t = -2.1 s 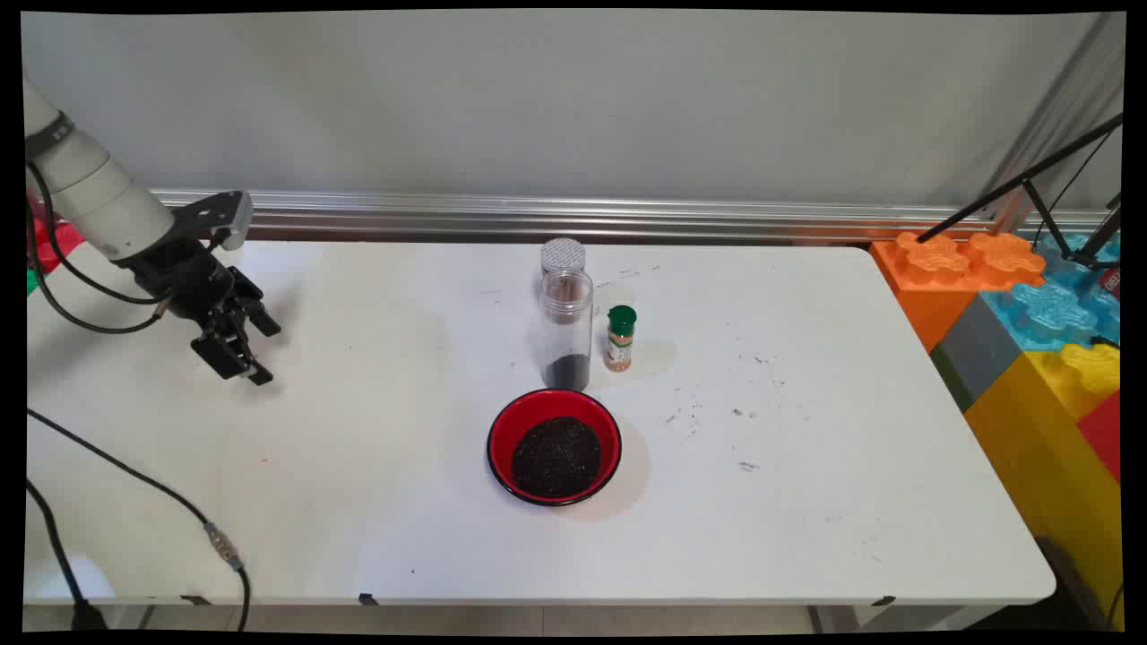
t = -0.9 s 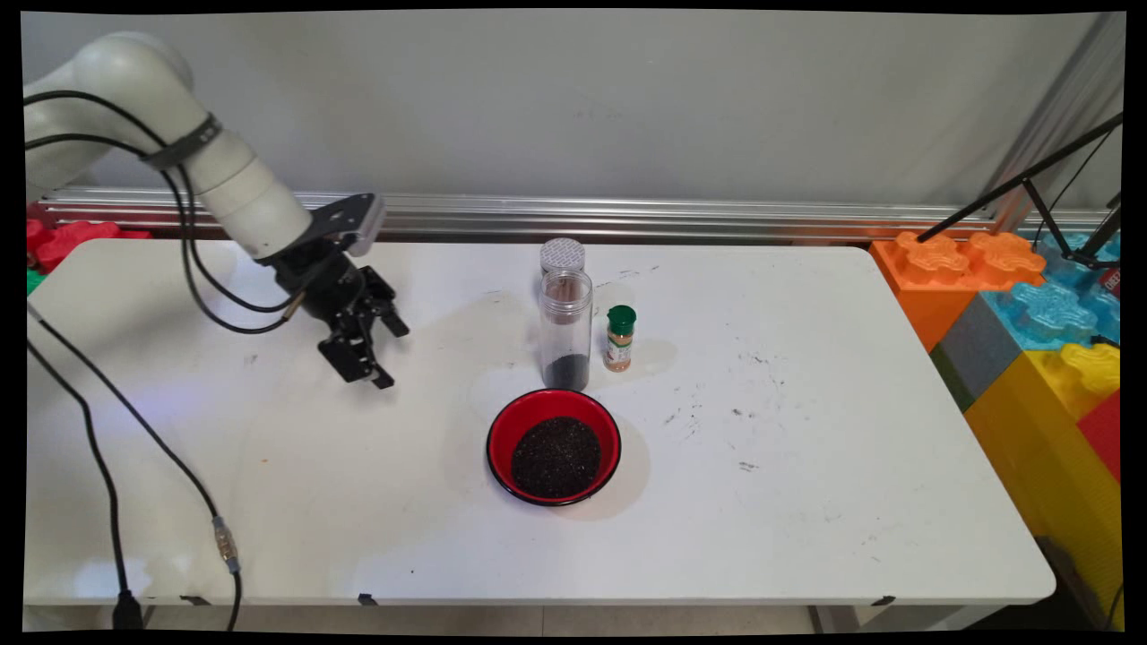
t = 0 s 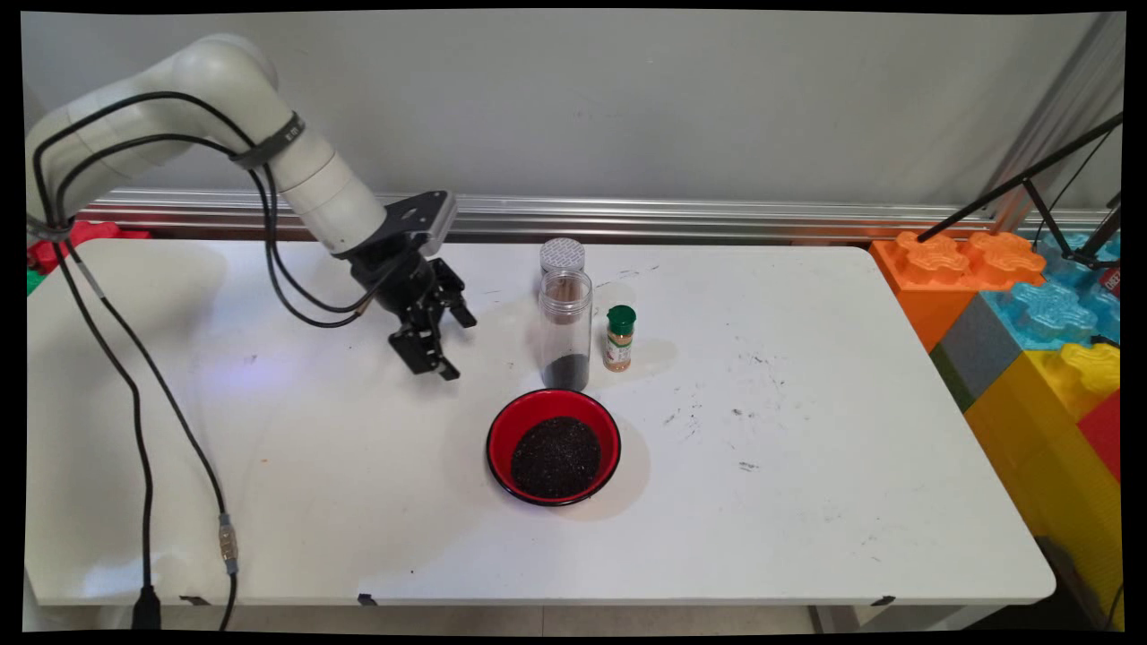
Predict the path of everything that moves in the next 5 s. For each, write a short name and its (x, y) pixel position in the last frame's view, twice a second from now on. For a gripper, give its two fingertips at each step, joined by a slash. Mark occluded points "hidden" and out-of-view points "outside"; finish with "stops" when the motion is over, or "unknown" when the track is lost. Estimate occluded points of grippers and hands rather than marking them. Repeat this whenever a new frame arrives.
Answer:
black two-finger gripper: (453, 376)/(471, 324) (487, 367)/(500, 316) (518, 347)/(528, 294) (541, 327)/(548, 277) (546, 323)/(552, 272) (546, 326)/(555, 272) (549, 331)/(554, 274) (555, 336)/(560, 278) (563, 339)/(569, 283) (570, 343)/(575, 288) (576, 345)/(580, 291)

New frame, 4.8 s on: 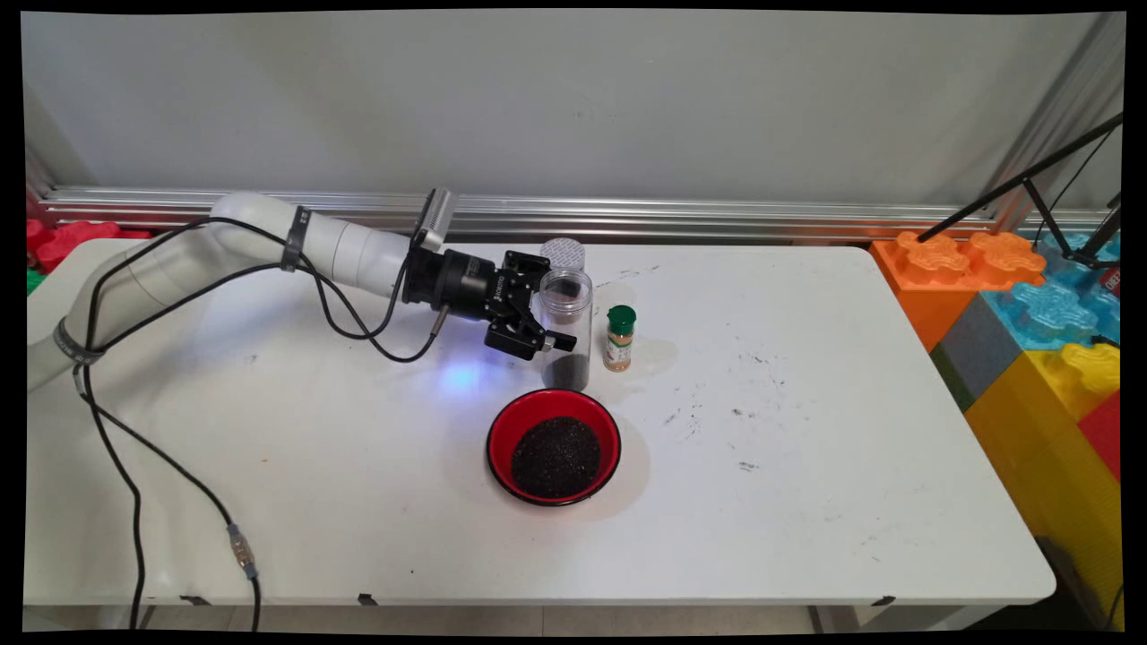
clear plastic bottle: (566, 333) (566, 333) (567, 333) (567, 329) (565, 318) (567, 291) (570, 260) (575, 245) (586, 244) (596, 254) (598, 271)
black two-finger gripper: (573, 344)/(579, 290) (580, 346)/(582, 292) (586, 342)/(587, 294) (589, 332)/(589, 293) (588, 319)/(587, 280) (590, 286)/(587, 248) (597, 250)/(591, 212) (606, 237)/(598, 194) (618, 242)/(611, 193) (626, 265)/(623, 213) (626, 295)/(630, 239)

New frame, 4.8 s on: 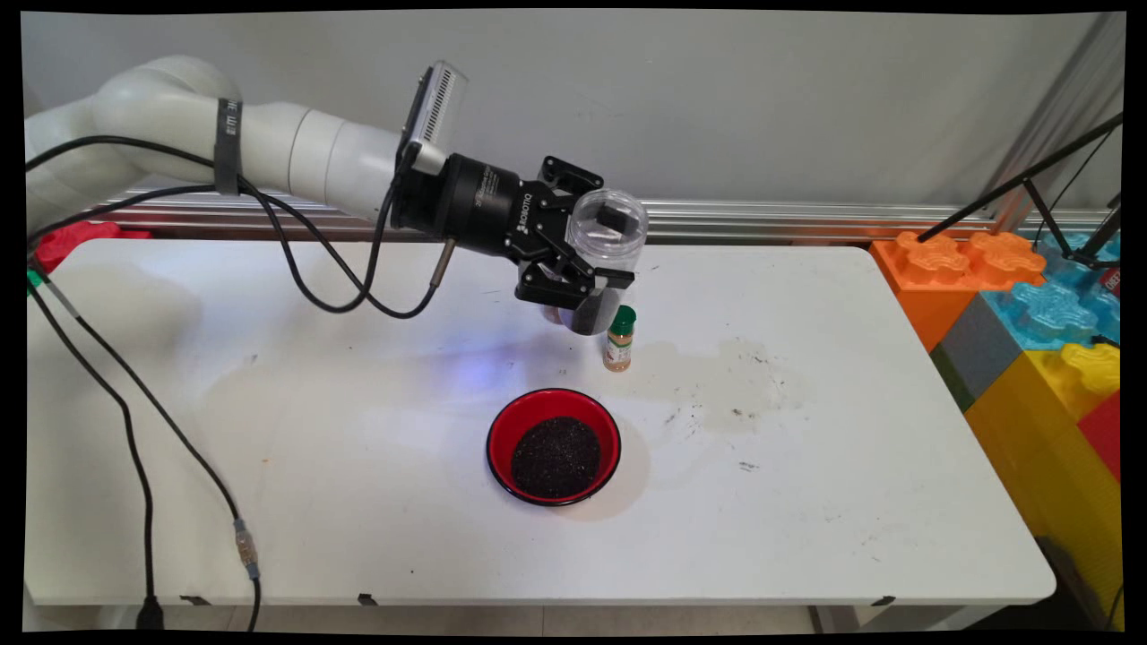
clear plastic bottle: (602, 260) (592, 288) (582, 315) (584, 329) (586, 341) (588, 344) (589, 344) (591, 337) (593, 316) (595, 305) (597, 298)
black two-finger gripper: (631, 279)/(631, 224) (618, 318)/(628, 261) (606, 357)/(625, 297) (601, 370)/(627, 316) (597, 381)/(629, 335) (596, 386)/(630, 347) (594, 387)/(628, 351) (595, 380)/(629, 350) (595, 364)/(629, 338) (598, 354)/(628, 332) (602, 347)/(630, 327)

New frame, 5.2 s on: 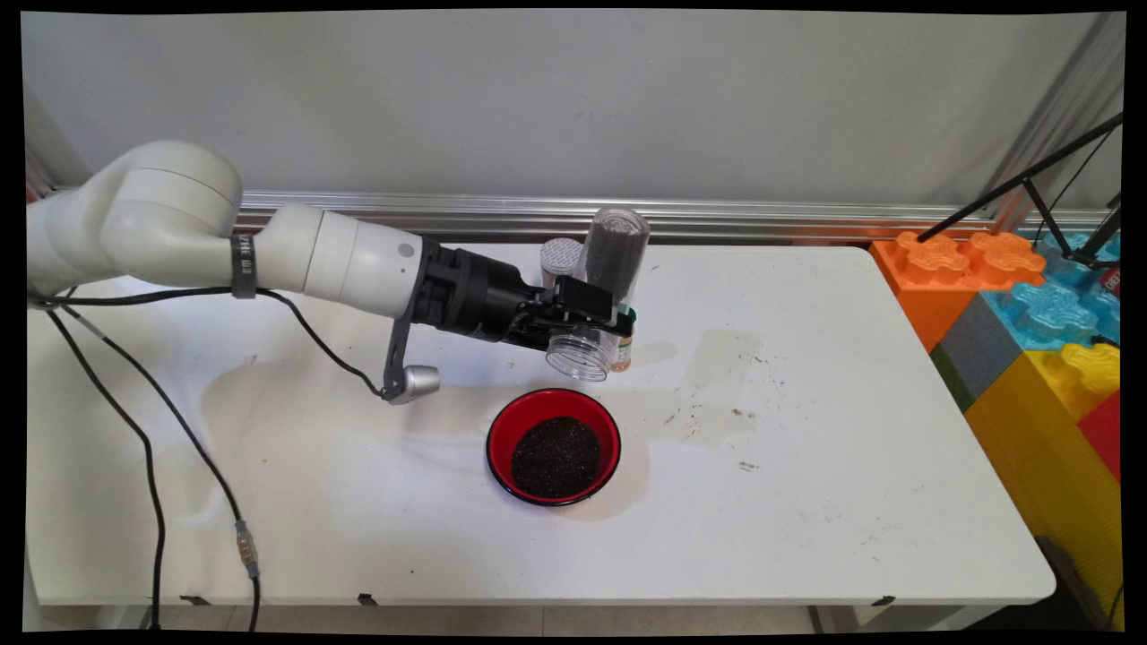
clear plastic bottle: (599, 296) (603, 300) (608, 306) (611, 309) (615, 310) (618, 308) (618, 306) (617, 306) stops
black two-finger gripper: (604, 344)/(631, 326) (608, 346)/(631, 334) (615, 349)/(634, 344) stops

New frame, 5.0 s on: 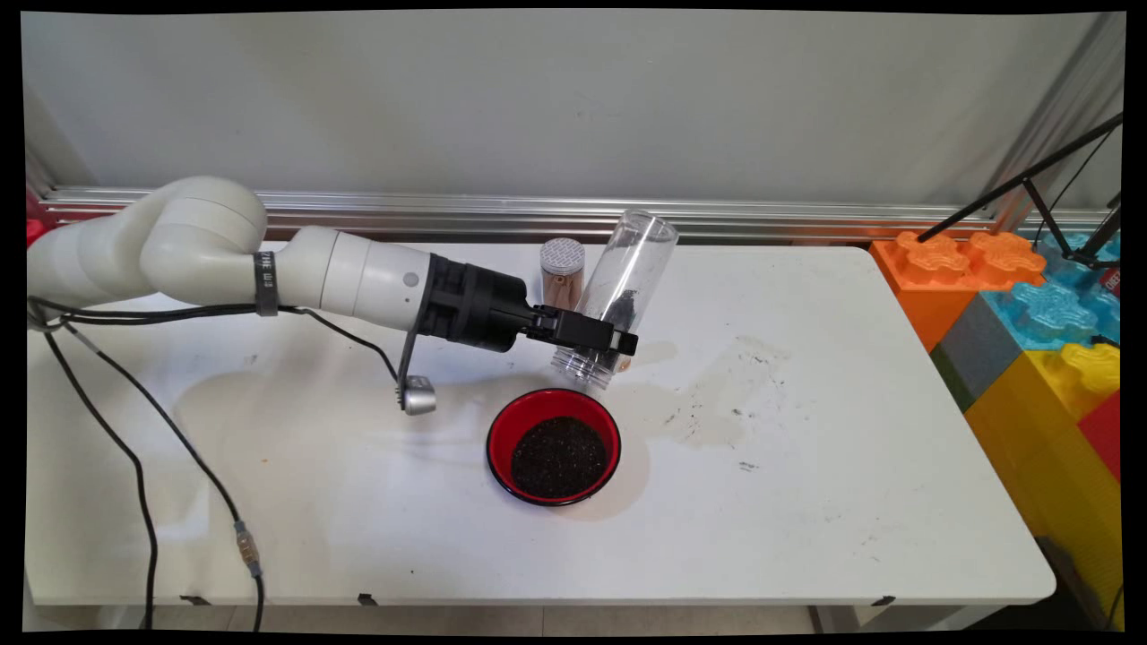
clear plastic bottle: (615, 297) (613, 290) (613, 287) (612, 283) (611, 279) stops
black two-finger gripper: (622, 333)/(636, 344) (620, 326)/(634, 338) (620, 321)/(633, 335) (619, 317)/(631, 331) (618, 314)/(631, 329) (617, 311)/(630, 327) (615, 308)/(626, 325) stops

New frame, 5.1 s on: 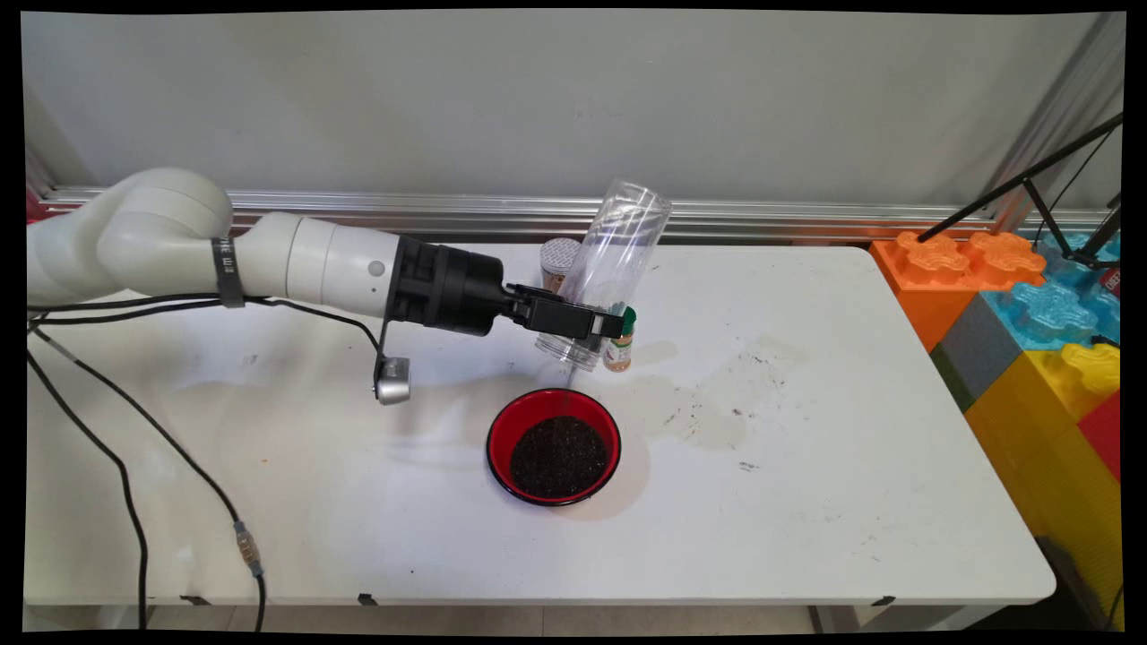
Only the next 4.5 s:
clear plastic bottle: (606, 274) (605, 277) (604, 280) (601, 283) (597, 284) (588, 285) (574, 286) (562, 288) (554, 292) (545, 296)
black two-finger gripper: (611, 306)/(620, 328) (611, 309)/(620, 331) (610, 311)/(620, 334) (608, 313)/(619, 335) (603, 315)/(615, 335) (594, 320)/(608, 332) (581, 325)/(598, 326) (570, 330)/(591, 319) (562, 334)/(585, 311) (554, 338)/(580, 303)

